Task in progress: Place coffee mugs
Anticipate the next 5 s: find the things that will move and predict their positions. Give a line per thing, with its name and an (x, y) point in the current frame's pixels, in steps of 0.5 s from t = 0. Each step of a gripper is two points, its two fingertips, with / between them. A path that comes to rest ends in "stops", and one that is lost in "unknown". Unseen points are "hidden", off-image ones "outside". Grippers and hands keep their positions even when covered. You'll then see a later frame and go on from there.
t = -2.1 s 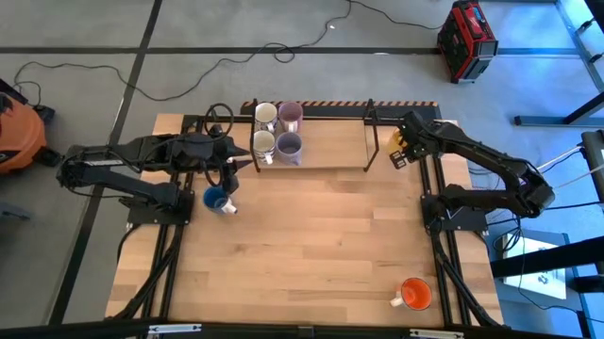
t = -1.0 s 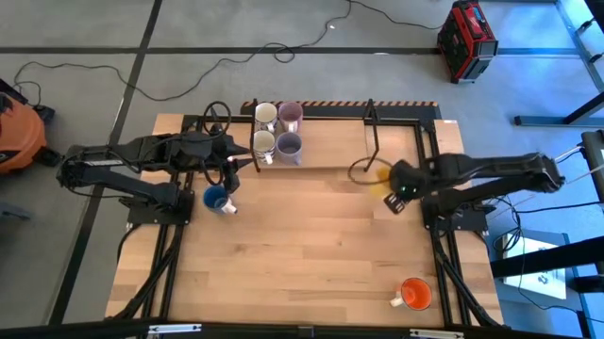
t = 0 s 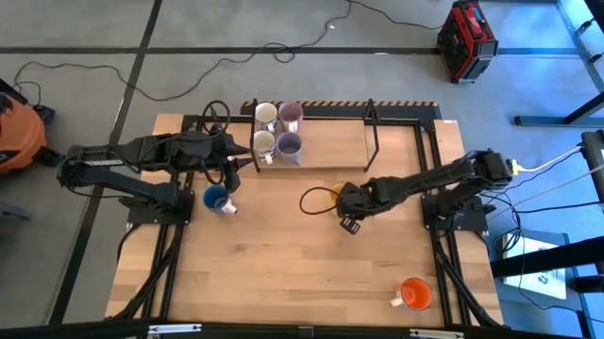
white mug with yellow interior: (341, 198) (338, 200) (336, 202) (336, 202) (335, 203) (334, 203) (324, 185) (314, 167) (317, 143) (318, 125) (320, 120)
robot's left gripper: (252, 151)/(255, 158) (252, 151)/(255, 158) (252, 152)/(255, 158) (252, 152)/(255, 159) (252, 152)/(255, 159) (252, 152)/(255, 158) (249, 151)/(251, 158) (231, 144)/(233, 151) stops
robot's right gripper: (354, 209)/(355, 207) (350, 212)/(352, 208) (351, 213)/(357, 200) (354, 223)/(359, 210) (347, 214)/(353, 202) (346, 214)/(347, 212) (341, 204)/(342, 203) (324, 185)/(326, 184) (320, 160)/(321, 159) (323, 141)/(325, 140) (323, 136)/(325, 135)

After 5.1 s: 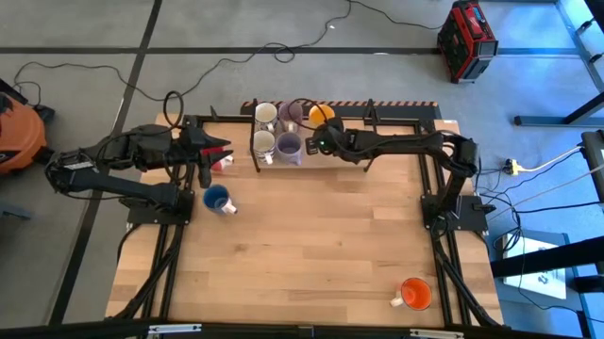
robot's left gripper: (231, 143)/(233, 150) (231, 142)/(233, 150) (230, 141)/(233, 149) (230, 141)/(233, 149) (231, 141)/(233, 148) (231, 141)/(233, 148) (231, 142)/(233, 149) (241, 166)/(241, 173) (249, 185)/(249, 192) stops
robot's right gripper: (323, 136)/(325, 135) (322, 132)/(323, 131) (319, 131)/(321, 130) (318, 133)/(320, 133) (316, 134)/(321, 132) (316, 132)/(325, 129) (307, 173)/(313, 166) (336, 263)/(342, 254) (385, 314)/(394, 307) (395, 297)/(406, 293) (390, 289)/(400, 286)

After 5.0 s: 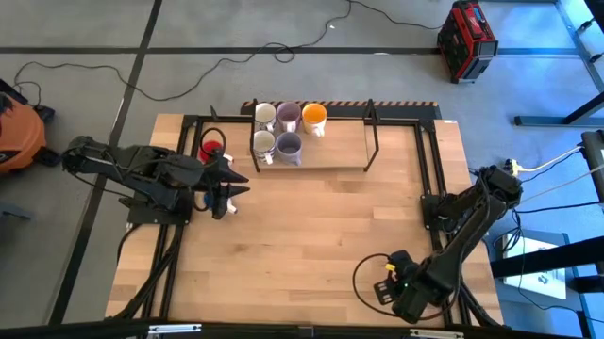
orange mug: hidden (402, 270) (382, 255) (358, 235) (354, 224) (351, 219) (350, 219) (350, 219) (350, 219) (348, 218) (346, 217)
robot's right gripper: (390, 289)/(400, 286) (390, 284)/(391, 283) (366, 263)/(366, 263) (353, 250)/(353, 250) (349, 238)/(349, 237) (346, 234)/(346, 233) (344, 236)/(346, 228) (358, 244)/(364, 232) (358, 254)/(364, 245) (351, 238)/(359, 232) (350, 233)/(353, 231)

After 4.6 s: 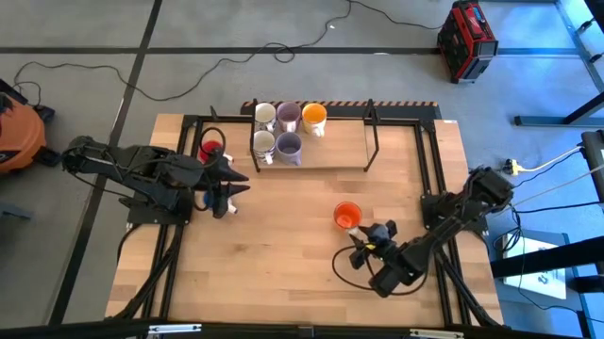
orange mug: (347, 218) (345, 217) (339, 216) (328, 183) (322, 159) (318, 150) stops
robot's left gripper: (249, 180)/(250, 187) (249, 180)/(250, 187) (249, 180)/(250, 187) (246, 177)/(246, 185) (247, 170)/(248, 178) (248, 171)/(249, 179) (248, 171)/(249, 179) (249, 171)/(250, 179) (249, 171)/(250, 179) (248, 170)/(250, 178) (231, 190)/(230, 203)
robot's right gripper: (350, 235)/(357, 229) (351, 233)/(353, 231) (345, 233)/(346, 231) (336, 198)/(338, 197) (328, 173)/(330, 172) (325, 164)/(326, 163) (321, 165)/(323, 164) (320, 162)/(321, 161) (318, 163)/(324, 159) (325, 175)/(333, 168) (327, 219)/(332, 209)

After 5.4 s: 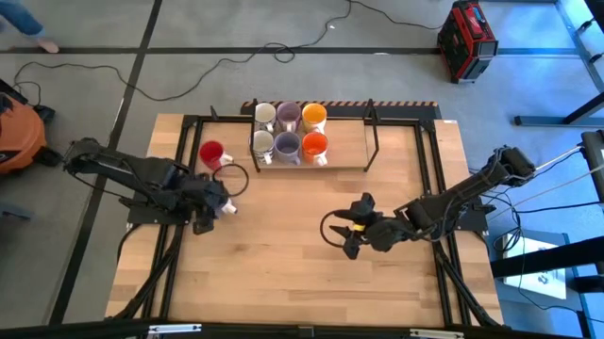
blue mug: (218, 200) (218, 200) (224, 204) hidden hidden hidden (304, 226) (305, 225) (305, 225) (304, 224) (305, 218)
robot's left gripper: (217, 208)/(218, 219) (220, 208)/(219, 218) (227, 217)/(227, 218) (258, 223)/(258, 224) (294, 234)/(294, 235) (303, 238)/(303, 239) (304, 233)/(303, 241) (291, 226)/(288, 234) (266, 213)/(264, 221) (263, 209)/(261, 217) (260, 203)/(259, 211)
robot's right gripper: (330, 227)/(334, 216) (330, 224)/(335, 214) (330, 231)/(334, 221) (336, 246)/(341, 235) (339, 259)/(344, 248) (341, 268)/(346, 258) (340, 265)/(345, 255) (325, 250)/(331, 240) (312, 245)/(318, 235) (311, 240)/(314, 237) (313, 237)/(314, 235)

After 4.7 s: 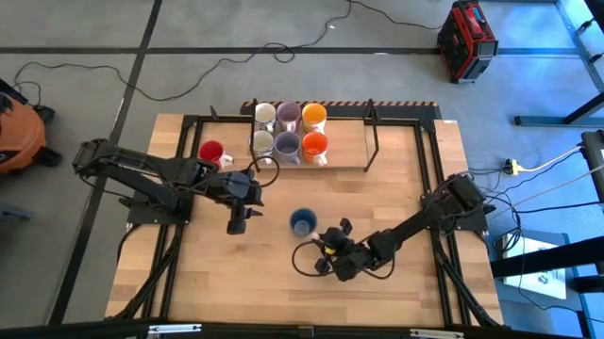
blue mug: (303, 224) (306, 215) (326, 173) (341, 138) (344, 122) (344, 124) (344, 124) (342, 121) (330, 140) (313, 172) (299, 206)
robot's left gripper: (263, 207)/(262, 215) (254, 196)/(253, 204) (245, 182)/(244, 190) stops
robot's right gripper: (312, 240)/(313, 238) (314, 233)/(315, 232) (333, 200)/(334, 198) (342, 153)/(343, 152) (341, 139)/(343, 139) (339, 142)/(341, 141) (340, 140)/(342, 140) (340, 139)/(342, 139) (329, 144)/(331, 143) (331, 144)/(333, 143) (313, 222)/(314, 220)

